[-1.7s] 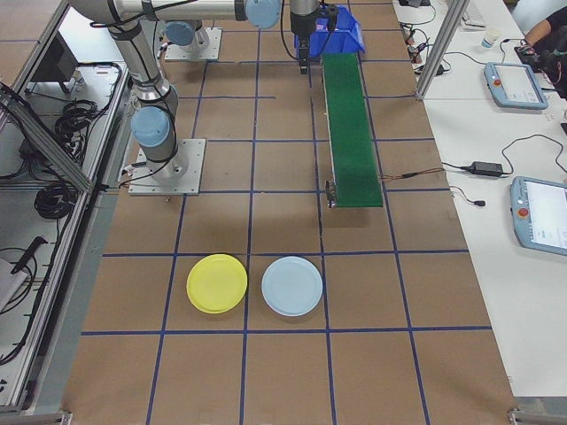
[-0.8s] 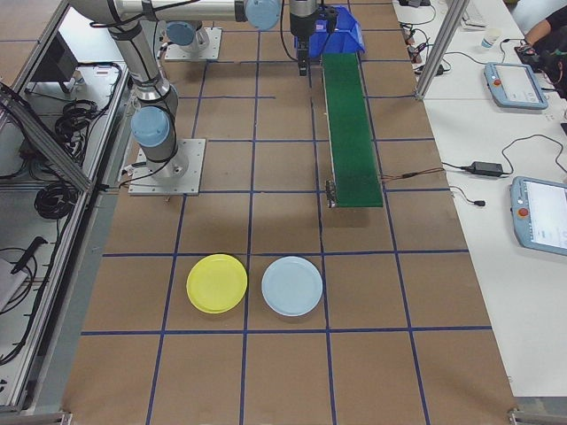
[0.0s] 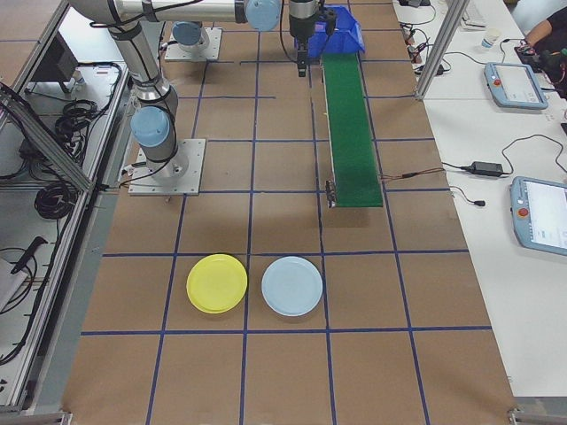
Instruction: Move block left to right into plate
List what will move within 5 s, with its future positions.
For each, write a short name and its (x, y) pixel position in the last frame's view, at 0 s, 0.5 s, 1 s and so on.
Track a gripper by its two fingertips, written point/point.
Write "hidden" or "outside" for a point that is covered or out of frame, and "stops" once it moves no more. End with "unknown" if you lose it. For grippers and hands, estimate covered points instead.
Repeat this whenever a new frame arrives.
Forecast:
robot's left gripper: (325, 8)/(323, 19) (324, 21)/(322, 32) (319, 29)/(317, 39) (318, 38)/(317, 42) (319, 35)/(319, 37) (319, 11)/(319, 13) (327, 13)/(327, 15) (337, 36)/(338, 38) (339, 45)/(340, 55) (338, 48)/(339, 59) (336, 30)/(336, 41)

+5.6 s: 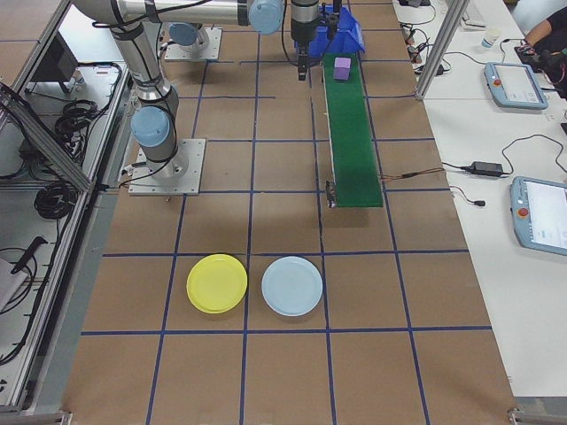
purple block: (342, 68) (343, 74) (343, 79) (343, 84) (344, 89) hidden hidden hidden hidden (347, 117) (348, 123)
yellow block: hidden hidden hidden hidden hidden hidden (333, 10) (336, 22) (338, 36) (339, 50) (338, 60)
robot's left gripper: (341, 14)/(339, 25) (340, 19)/(336, 29) (336, 26)/(332, 35) (334, 35)/(331, 43) (332, 42)/(331, 44) (335, 33)/(334, 35) (333, 13)/(333, 15) (336, 22)/(336, 24) (341, 39)/(341, 41) (337, 54)/(337, 58) (338, 60)/(337, 69)
robot's right gripper: (300, 65)/(299, 82) (303, 73)/(301, 89) (309, 78)/(307, 94) (320, 81)/(318, 98) (351, 94)/(351, 112) (361, 124)/(364, 143) (359, 128)/(361, 151) (350, 128)/(351, 152) (347, 128)/(348, 152) (349, 127)/(348, 151) (352, 128)/(349, 152)

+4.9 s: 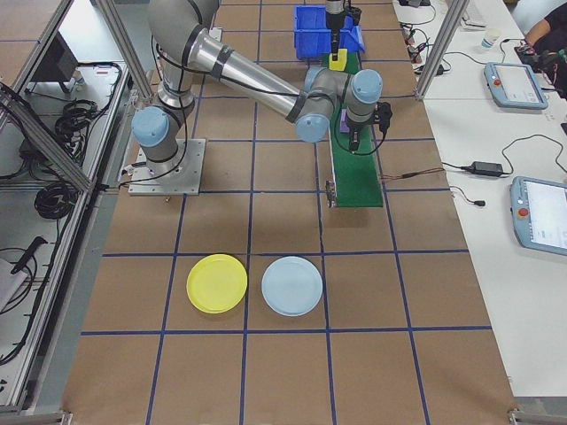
purple block: (347, 121) (348, 128) (349, 134) (350, 138) (350, 146) (347, 185) (335, 221) (313, 253) (291, 284) stops
yellow block: (338, 59) (338, 63) (339, 67) (340, 72) (341, 76) (342, 82) (342, 88) (343, 94) (345, 100) (345, 105) (346, 112)
robot's left gripper: (337, 62)/(336, 67) (339, 59)/(338, 69) (344, 48)/(343, 58) (327, 9)/(326, 18) outside outside stops
robot's right gripper: (352, 128)/(350, 152) (354, 127)/(350, 150) (355, 126)/(350, 148) (354, 132)/(351, 151) (353, 144)/(352, 154) (354, 172)/(355, 181) (320, 237)/(323, 249) (286, 263)/(290, 294) (283, 269)/(287, 300) (305, 239)/(311, 268) (346, 163)/(349, 188)

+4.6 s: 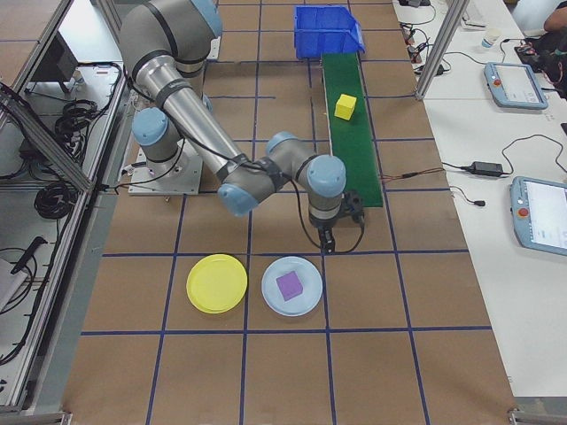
yellow block: (346, 106) (346, 113) (346, 119) (347, 126) (349, 132) (342, 146) (328, 167) (298, 203) (248, 257) (229, 273) (221, 281)
robot's right gripper: (313, 227)/(319, 255) (349, 153)/(350, 177) (359, 116)/(351, 138) (362, 115)/(350, 135) (355, 125)/(345, 142) (355, 132)/(350, 144) (342, 151)/(341, 162) (295, 202)/(296, 216) (230, 255)/(229, 280) (210, 265)/(208, 297) (216, 264)/(213, 296)

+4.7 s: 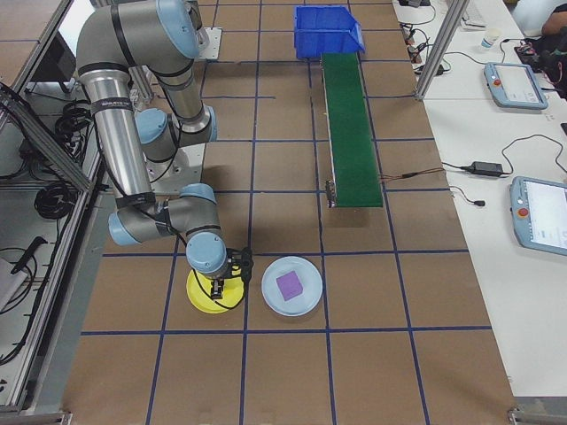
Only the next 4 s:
robot's right gripper: (210, 266)/(207, 298) (235, 251)/(233, 283) (268, 179)/(266, 208) (270, 142)/(264, 168) (280, 131)/(275, 157) (318, 80)/(316, 103) (313, 39)/(310, 59) (300, 38)/(298, 57) (300, 41)/(299, 60)

